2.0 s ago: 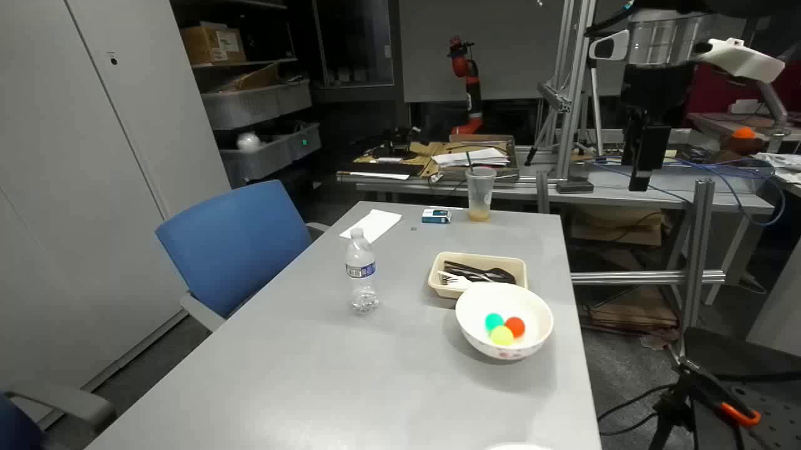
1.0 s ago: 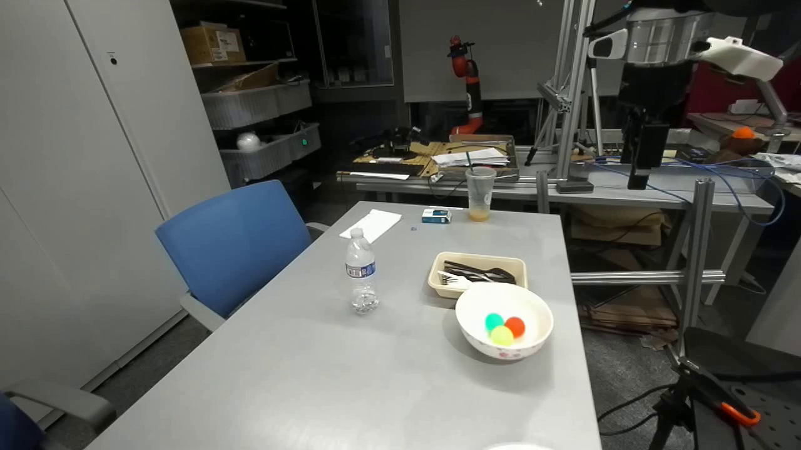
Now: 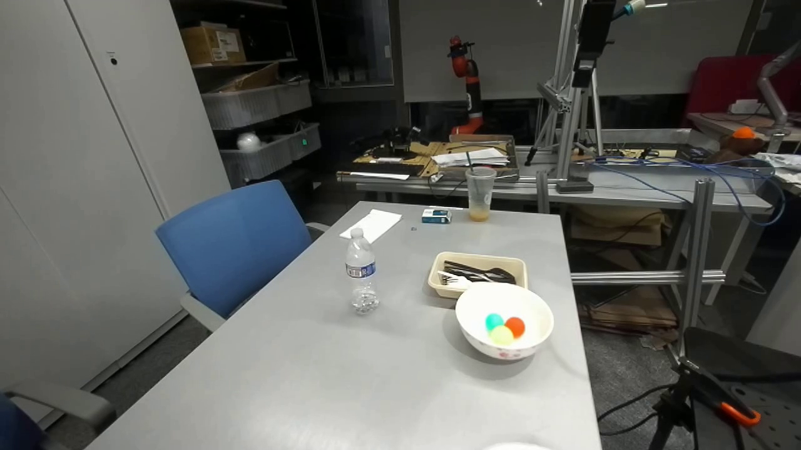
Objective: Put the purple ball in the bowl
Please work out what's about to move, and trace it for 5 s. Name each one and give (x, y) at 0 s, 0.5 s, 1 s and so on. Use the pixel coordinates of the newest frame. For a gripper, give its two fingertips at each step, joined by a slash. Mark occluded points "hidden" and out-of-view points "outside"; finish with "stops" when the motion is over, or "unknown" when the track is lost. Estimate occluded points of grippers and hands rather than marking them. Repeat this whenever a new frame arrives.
gripper: (582, 70)/(581, 85) (557, 109)/(559, 129) (533, 189)/(536, 216) (535, 220)/(542, 253) (539, 256)/(540, 299) (542, 339)/(535, 403) (503, 394)/outside (504, 399)/outside (513, 426)/outside outside outside

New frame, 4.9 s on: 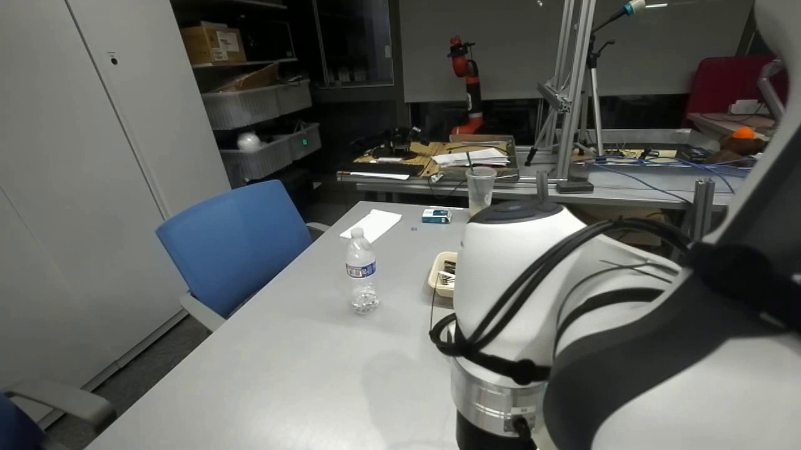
purple ball: hidden hidden hidden hidden hidden (513, 379) (514, 358) (514, 332) (514, 306) (507, 307) (502, 318)
gripper: outside outside outside outside outside (510, 388)/(499, 412) (521, 356)/(511, 378) (516, 329)/(506, 348) (515, 288)/(504, 300) (516, 299)/(500, 309) (524, 293)/(490, 312)

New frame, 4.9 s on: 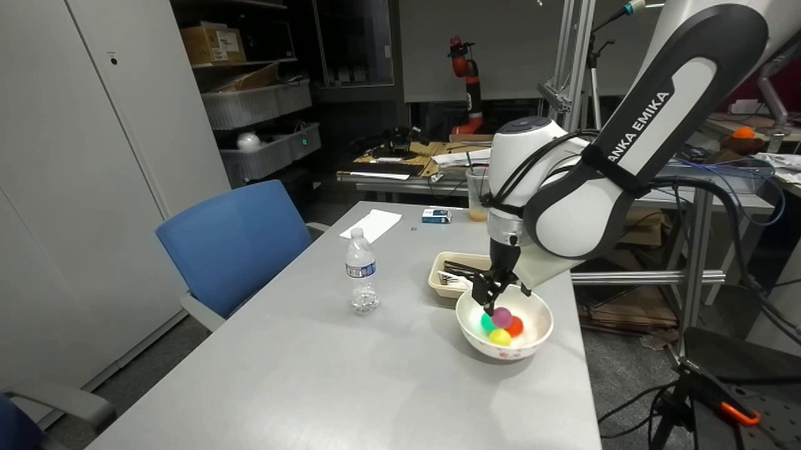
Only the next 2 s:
gripper: (524, 294)/(491, 312) (524, 296)/(490, 315) (523, 295)/(489, 315) (522, 292)/(488, 311) (533, 268)/(499, 290)

